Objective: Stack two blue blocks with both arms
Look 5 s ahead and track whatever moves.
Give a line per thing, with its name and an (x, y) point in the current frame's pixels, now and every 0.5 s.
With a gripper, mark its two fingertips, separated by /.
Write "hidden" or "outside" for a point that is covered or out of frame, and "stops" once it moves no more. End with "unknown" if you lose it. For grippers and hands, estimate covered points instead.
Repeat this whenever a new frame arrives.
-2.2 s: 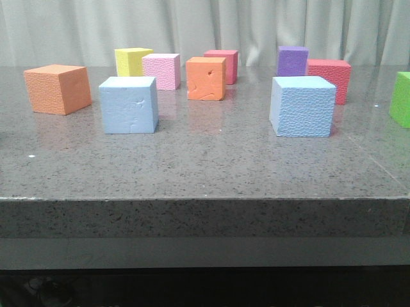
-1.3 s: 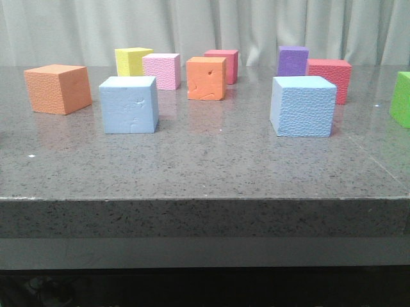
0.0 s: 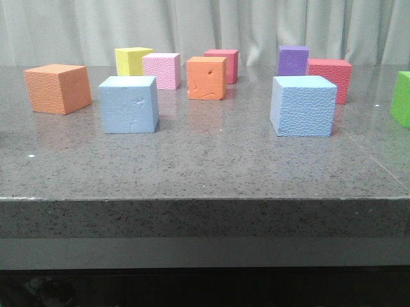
light blue foam block: (302, 106) (302, 106) (302, 106) (302, 106) (302, 106) (304, 102) (294, 72) (254, 74) (229, 101) (227, 110) (228, 110)
robot's right gripper: outside outside outside (285, 43)/(341, 42) (277, 69)/(330, 73) (277, 97)/(318, 99) (262, 65)/(300, 67) (229, 69)/(241, 59) (210, 113)/(209, 97) (200, 122)/(200, 103) (187, 57)/(193, 44)

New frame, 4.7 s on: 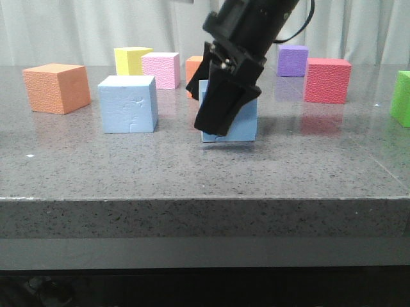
light blue foam block: (129, 105) (129, 105) (129, 105) (129, 105) (129, 105) (129, 105) (129, 105) (145, 74) (164, 38) (184, 15) (209, 26)
robot's left gripper: outside outside outside outside outside (98, 46)/(144, 46) (109, 94)/(153, 96) (119, 100)/(153, 102) (163, 13)/(189, 16) (203, 19)/(211, 24) (241, 21)/(250, 26)
robot's right gripper: (199, 116)/(199, 97) (183, 16)/(200, 12) outside outside outside stops

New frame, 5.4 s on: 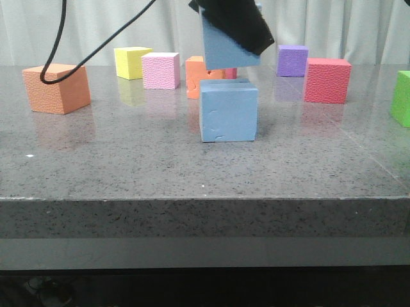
light blue foam block: (231, 36) (228, 56) (227, 60) stops
robot's left gripper: (242, 32)/(249, 39) (237, 49)/(244, 56) (236, 48)/(244, 57) (239, 16)/(251, 23) outside outside outside outside outside outside outside

